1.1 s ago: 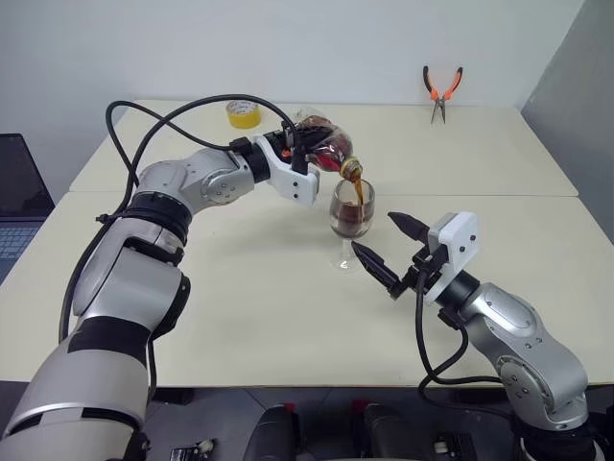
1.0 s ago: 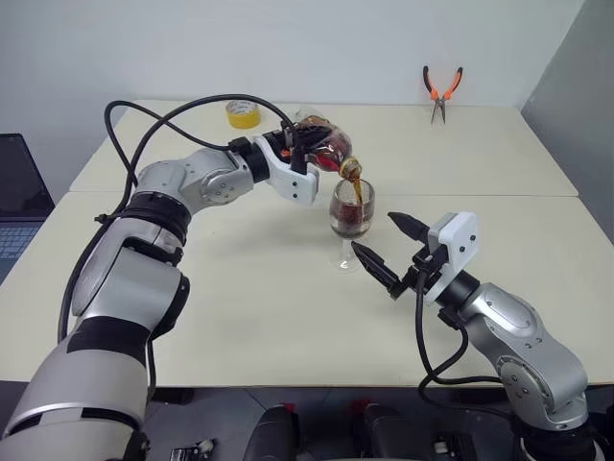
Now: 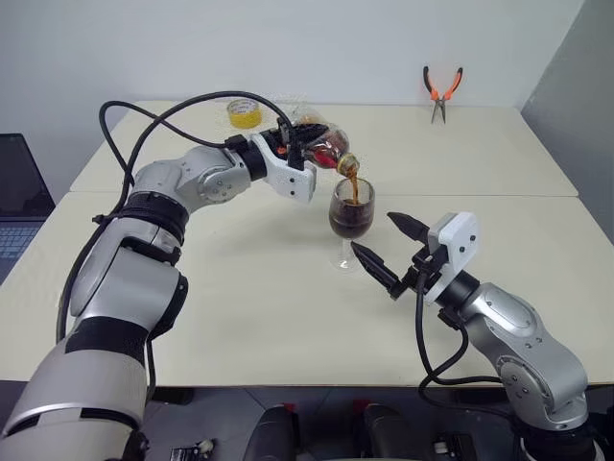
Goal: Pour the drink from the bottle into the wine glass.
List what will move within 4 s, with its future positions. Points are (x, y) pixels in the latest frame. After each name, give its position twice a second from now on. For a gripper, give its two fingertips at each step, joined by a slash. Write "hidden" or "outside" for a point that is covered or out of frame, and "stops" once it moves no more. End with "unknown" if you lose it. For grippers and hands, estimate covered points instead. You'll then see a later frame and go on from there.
plastic drink bottle with red label: (319, 139) (288, 153) (248, 171) (220, 187) (212, 197) (221, 195) stops
left gripper: (329, 128)/(320, 155) (287, 145)/(292, 164) (237, 170)/(257, 178) (201, 188)/(231, 190) (194, 194)/(224, 195) (200, 191)/(236, 192) (188, 196)/(245, 197) (180, 213)/(239, 215) (173, 230)/(231, 231)
right gripper: (351, 242)/(388, 213) (346, 252)/(381, 219) (340, 264)/(372, 225) (334, 270)/(365, 227) (331, 267)/(362, 222) (331, 269)/(362, 224) (331, 273)/(361, 228) (342, 279)/(372, 238) (379, 278)/(413, 251)

